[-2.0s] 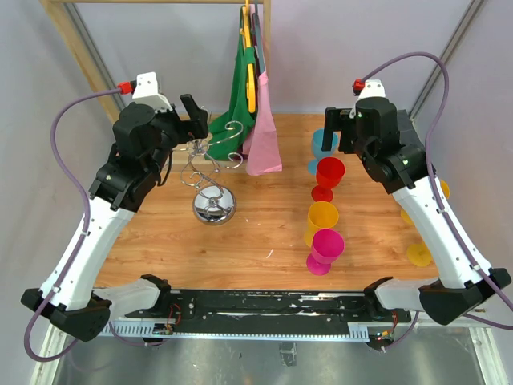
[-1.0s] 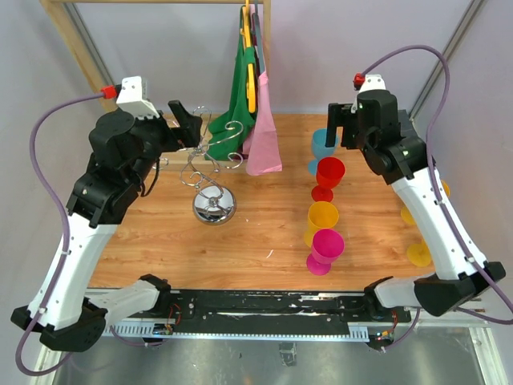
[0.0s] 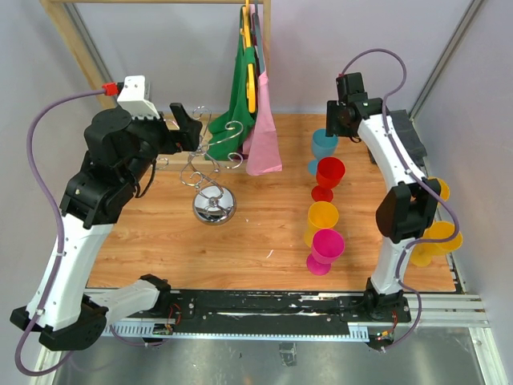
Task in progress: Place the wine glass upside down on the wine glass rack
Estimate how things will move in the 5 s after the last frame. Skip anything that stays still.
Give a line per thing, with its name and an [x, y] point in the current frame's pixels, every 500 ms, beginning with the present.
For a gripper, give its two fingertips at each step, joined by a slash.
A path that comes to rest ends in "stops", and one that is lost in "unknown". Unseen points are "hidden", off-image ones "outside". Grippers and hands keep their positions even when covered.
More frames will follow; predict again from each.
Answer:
blue wine glass: [323, 149] [323, 149] [324, 148] [332, 133] [346, 94] [327, 68] [319, 61] [320, 68] [321, 68] [289, 72] [255, 78]
robot's left gripper: [166, 122]/[200, 122] [162, 122]/[197, 121] [162, 123]/[196, 121] [162, 123]/[196, 121] [167, 123]/[199, 121] [173, 122]/[203, 120] [180, 114]/[208, 113] [194, 93]/[216, 91] [189, 77]/[194, 74] [188, 79]/[170, 85] [181, 85]/[152, 90]
robot's right gripper: [331, 135]/[346, 135] [333, 142]/[342, 142] [337, 145]/[338, 145] [348, 130]/[349, 130] [367, 96]/[368, 96] [337, 57]/[337, 57] [328, 56]/[328, 56] [327, 62]/[327, 62] [328, 62]/[327, 62] [294, 63]/[294, 63] [256, 72]/[256, 72]

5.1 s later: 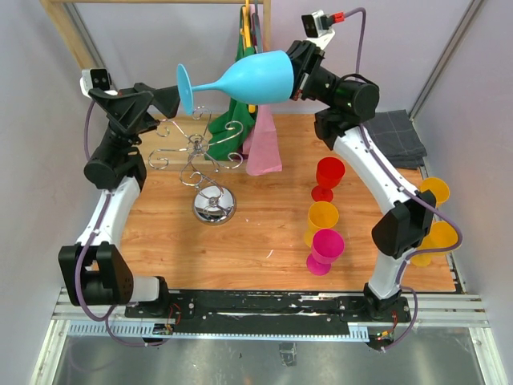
blue wine glass: [244, 80] [228, 85] [217, 89] [209, 88] [198, 80] [192, 67] [186, 51] [175, 66] [174, 82] [176, 95] [179, 105]
robot's left gripper: [181, 87]/[151, 91] [172, 98]/[141, 108] [169, 102]/[153, 107] [164, 106]/[164, 106] [151, 102]/[151, 102] [162, 98]/[162, 98] [173, 60]/[173, 60] [169, 68]/[169, 68] [172, 79]/[172, 79] [177, 85]/[177, 85] [182, 95]/[182, 95]
robot's right gripper: [250, 74]/[249, 74] [230, 81]/[230, 81] [224, 84]/[223, 84] [222, 85]/[220, 85] [231, 85]/[226, 84] [277, 84]/[272, 80] [295, 99]/[293, 93] [301, 109]/[301, 102] [304, 119]/[305, 111] stops

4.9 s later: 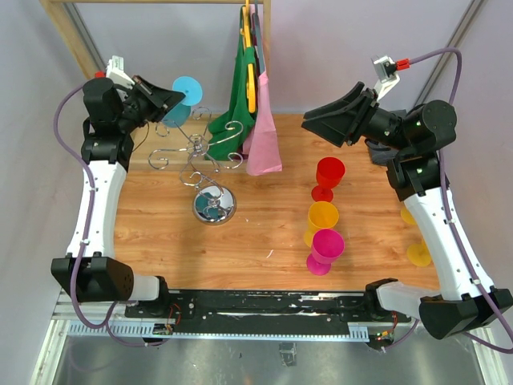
blue wine glass: [179, 104] [181, 112] [185, 121] [189, 128] [197, 131] [201, 125] [202, 119] [197, 117] [191, 121] [191, 125] [195, 138]
robot's left gripper: [182, 94]/[182, 94] [183, 102]/[183, 102] [186, 110]/[186, 110] [190, 117]/[190, 117] [196, 118]/[196, 118] [198, 112]/[198, 112] [197, 104]/[197, 104] [195, 103]/[195, 103] [188, 107]/[188, 107] [187, 111]/[188, 109] [185, 118]/[187, 112]

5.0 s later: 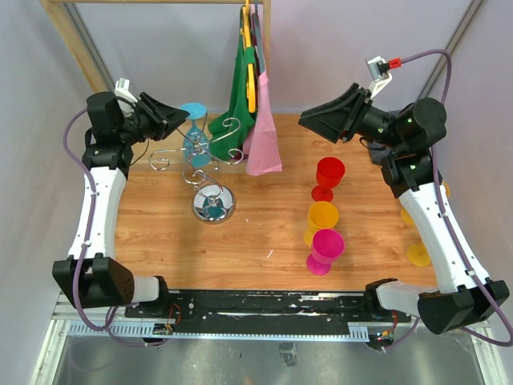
red wine glass: [328, 177] [328, 177] [328, 177] [328, 177] [327, 177] [327, 174] [329, 142] [314, 75] [294, 44] [291, 56] [266, 69]
robot's left gripper: [184, 119]/[187, 113] [179, 125]/[184, 117] [173, 121]/[180, 114] [173, 118]/[181, 111] [174, 118]/[181, 111] [175, 117]/[180, 112] [174, 115]/[181, 108] [177, 102]/[182, 95] [195, 82]/[193, 74] [204, 64]/[191, 58] [201, 69]/[179, 66]
robot's right gripper: [299, 119]/[301, 113] [299, 118]/[304, 115] [316, 127]/[330, 128] [336, 155]/[352, 154] [336, 173]/[349, 171] [340, 175]/[341, 174] [349, 143]/[350, 143] [332, 70]/[333, 70] [303, 48]/[302, 48] [297, 62]/[296, 62] [268, 72]/[268, 72]

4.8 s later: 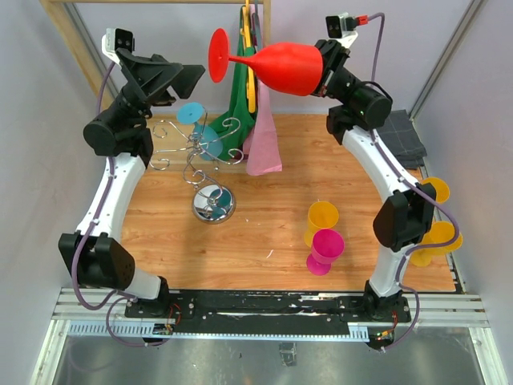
red wine glass: [274, 66] [249, 76] [244, 79] [230, 70] [207, 63] [175, 68] [148, 86] [144, 121] [147, 137] [155, 137] [163, 137]
robot's left gripper: [202, 67]/[182, 63] [197, 74]/[178, 73] [190, 77]/[189, 77] [186, 73]/[186, 73] [179, 46]/[179, 46] [160, 42]/[160, 42] [146, 78]/[146, 78] [143, 109]/[143, 109] [152, 131]/[152, 131] [168, 133]/[168, 133] [168, 128]/[168, 128]
robot's right gripper: [278, 68]/[278, 68] [254, 78]/[253, 78] [249, 80]/[248, 80] [250, 84]/[244, 84] [290, 75]/[282, 75] [309, 75]/[301, 74] [310, 76]/[301, 75] [309, 78]/[300, 77] stops

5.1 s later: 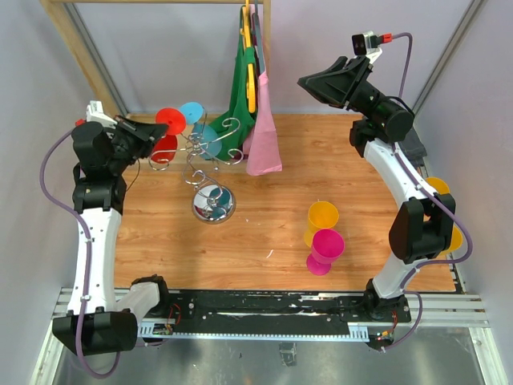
red wine glass: [166, 137] [151, 137] [153, 143] [157, 151] [160, 155] [163, 153] stops
robot's left gripper: [165, 125]/[165, 125] [150, 124]/[150, 124] [153, 132]/[153, 132] [156, 138]/[156, 137] [158, 142]/[159, 138] [157, 148]/[160, 141] [151, 157]/[157, 146] [126, 145]/[134, 133] [130, 117]/[139, 107] [152, 108]/[158, 99] [150, 102]/[156, 94]
robot's right gripper: [307, 80]/[299, 80] [307, 80]/[299, 80] [307, 80]/[299, 80] [307, 80]/[299, 80] [307, 80]/[299, 80] [306, 81]/[298, 81] [304, 83]/[297, 83] [298, 104]/[297, 104] [312, 146]/[321, 146] [328, 194]/[340, 193] [334, 221]/[346, 219]

